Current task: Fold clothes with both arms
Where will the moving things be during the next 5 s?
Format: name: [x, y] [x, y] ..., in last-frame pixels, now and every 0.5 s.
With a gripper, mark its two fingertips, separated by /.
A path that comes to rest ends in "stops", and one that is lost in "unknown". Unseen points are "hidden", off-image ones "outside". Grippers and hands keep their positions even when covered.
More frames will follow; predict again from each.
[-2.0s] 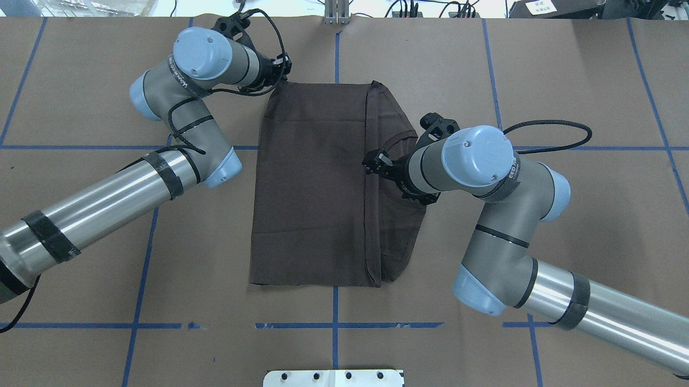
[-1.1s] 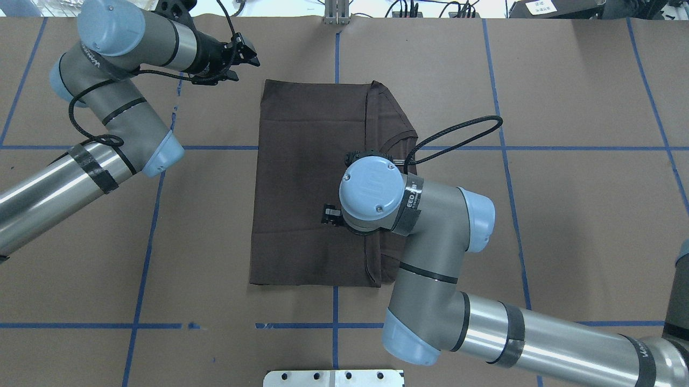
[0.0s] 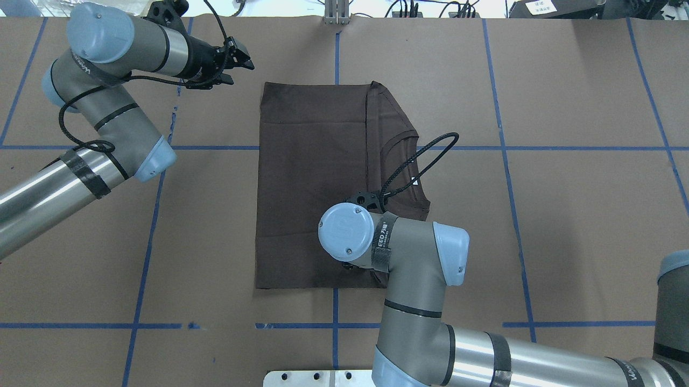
robot's left gripper: [233, 80]/[253, 66] [234, 80]/[253, 67] [235, 80]/[254, 66] [238, 76]/[258, 62] [239, 76]/[258, 61] [240, 75]/[259, 60] [240, 75]/[259, 60] [241, 75]/[259, 60] [248, 92]/[266, 74] [256, 177]/[274, 157] [268, 260]/[289, 243]
robot's right gripper: [368, 264]/[407, 256] [391, 268]/[431, 259] [428, 262]/[469, 249] [401, 238]/[444, 239] [389, 238]/[421, 259] [388, 253]/[414, 273] [388, 257]/[411, 275] [397, 265]/[398, 266] stops

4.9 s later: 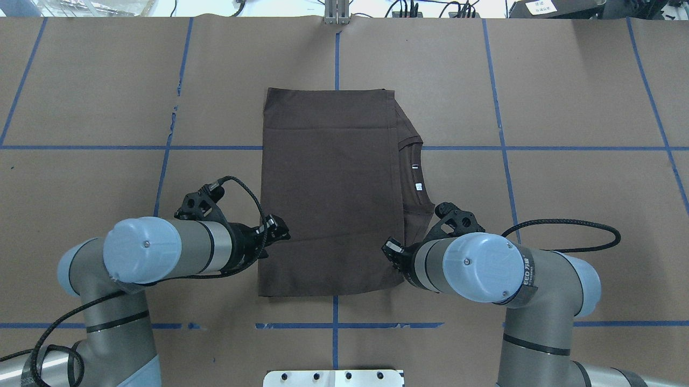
dark brown T-shirt: [338, 193] [338, 194] [338, 195] [338, 195] [338, 196] [338, 206] [338, 248] [341, 239] [344, 230] [343, 224] [340, 220]
robot's left gripper: [267, 251]/[288, 234] [262, 281]/[283, 266] [257, 292]/[279, 276] [258, 299]/[277, 285] [266, 295]/[269, 293] [269, 301]/[269, 300] [260, 345]/[261, 344] [256, 313]/[257, 312] [255, 243]/[256, 242] [259, 212]/[260, 212] [247, 158]/[256, 153]
robot's right gripper: [397, 265]/[398, 266] [396, 265]/[397, 266] [396, 266]/[397, 266] [396, 266]/[397, 267] [396, 266]/[397, 267] [394, 270]/[395, 271] [409, 313]/[410, 314] [401, 277]/[403, 278] [396, 218]/[397, 218] [392, 193]/[393, 193] [371, 146]/[381, 153]

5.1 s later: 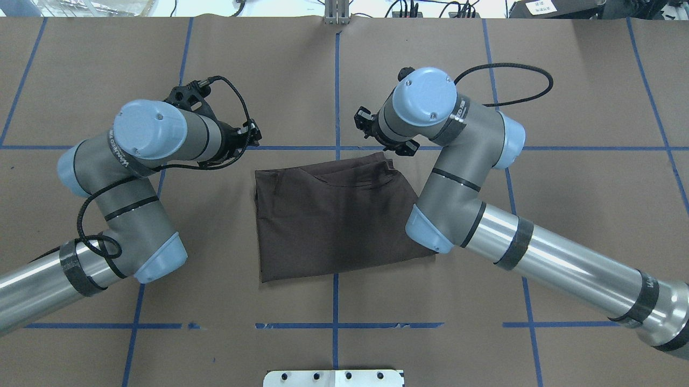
robot's left gripper: [243, 153]/[256, 145] [220, 151]/[255, 132] [128, 121]/[167, 121] outside/[6, 75] outside outside outside outside outside outside outside
robot's right gripper: [369, 139]/[383, 148] [378, 121]/[412, 141] [464, 132]/[501, 141] [607, 123]/[648, 126] [685, 129]/outside outside outside outside outside outside outside

